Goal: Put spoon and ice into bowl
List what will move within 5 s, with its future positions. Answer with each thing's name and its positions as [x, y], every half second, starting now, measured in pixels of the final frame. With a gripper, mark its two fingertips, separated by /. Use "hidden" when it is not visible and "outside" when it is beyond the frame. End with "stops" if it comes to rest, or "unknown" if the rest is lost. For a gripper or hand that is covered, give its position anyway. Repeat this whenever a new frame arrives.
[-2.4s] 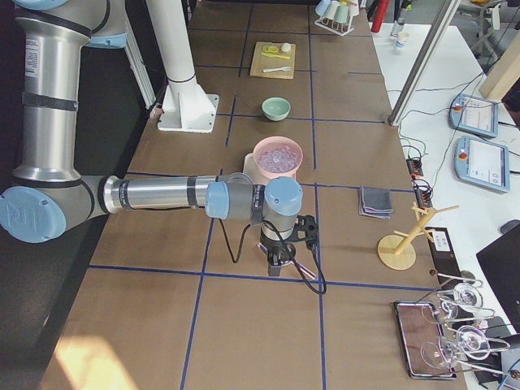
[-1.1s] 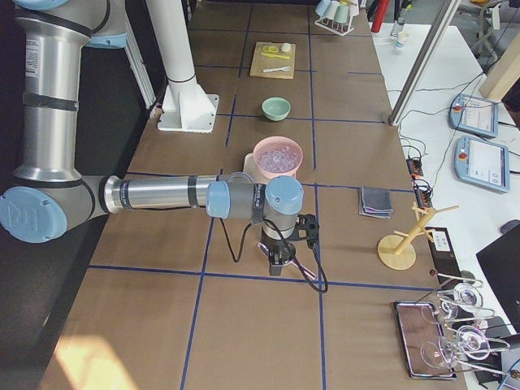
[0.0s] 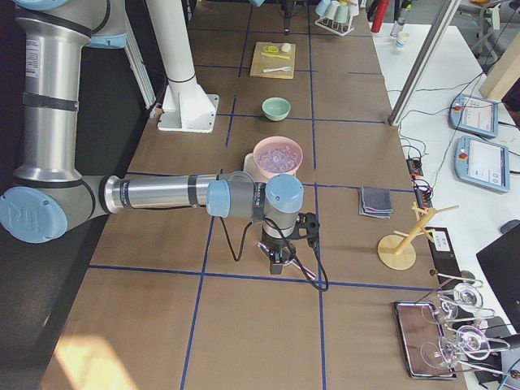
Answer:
white plastic spoon: [277, 69] [277, 69] [277, 69] [277, 69] [277, 69] [277, 69] [277, 68] [278, 67] [275, 79] [273, 93] [271, 104]
robot's left gripper: [288, 28]/[287, 35] [277, 50]/[277, 59] [277, 61]/[277, 70] [278, 64]/[278, 73] [278, 66]/[278, 73] [278, 67]/[278, 73] [277, 69]/[278, 71] [279, 67]/[279, 69] [279, 78]/[279, 79] [275, 94]/[274, 95] [277, 96]/[273, 101]

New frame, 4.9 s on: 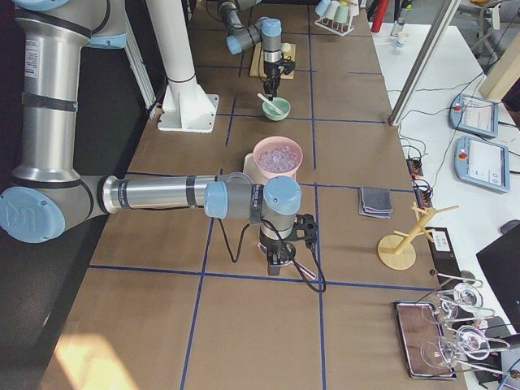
robot's left gripper: [276, 98]/[274, 100] [280, 91]/[273, 99] [289, 69]/[281, 79] [303, 37]/[297, 46] [297, 8]/[294, 17] outside/[290, 1] outside stops
robot's right gripper: [269, 242]/[271, 270] [270, 241]/[272, 269] [275, 238]/[279, 265] [281, 227]/[287, 254] [286, 209]/[295, 233] [297, 180]/[307, 201] [297, 154]/[305, 173] [290, 144]/[298, 160] [280, 146]/[289, 159] [275, 153]/[283, 164] [274, 155]/[280, 163]

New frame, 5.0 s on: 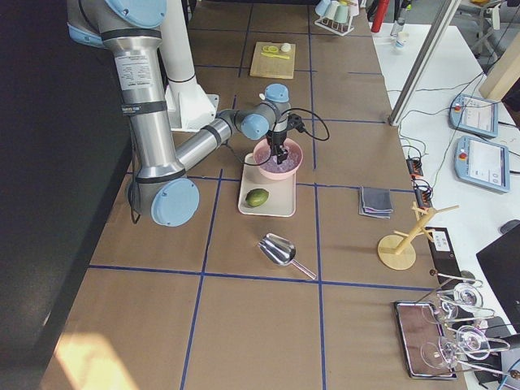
clear ice cube: [279, 161] [279, 153] [278, 145] [275, 131] [273, 118] [272, 110] stops
robot's right gripper: [274, 155]/[280, 163] [274, 156]/[277, 159] [277, 141]/[278, 145] [276, 116]/[274, 119] [275, 106]/[273, 109] [274, 106]/[272, 109] [282, 97]/[274, 108] [306, 95]/[299, 108] [335, 124]/[333, 140] [336, 179]/[340, 201] [299, 238]/[305, 266]

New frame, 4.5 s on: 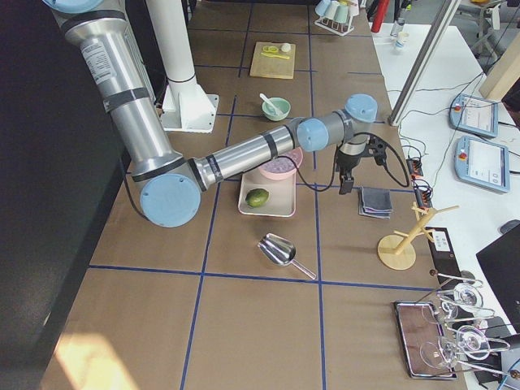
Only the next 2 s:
robot's right gripper: [337, 175]/[341, 196] [302, 235]/[308, 262] [276, 251]/[278, 281] stops

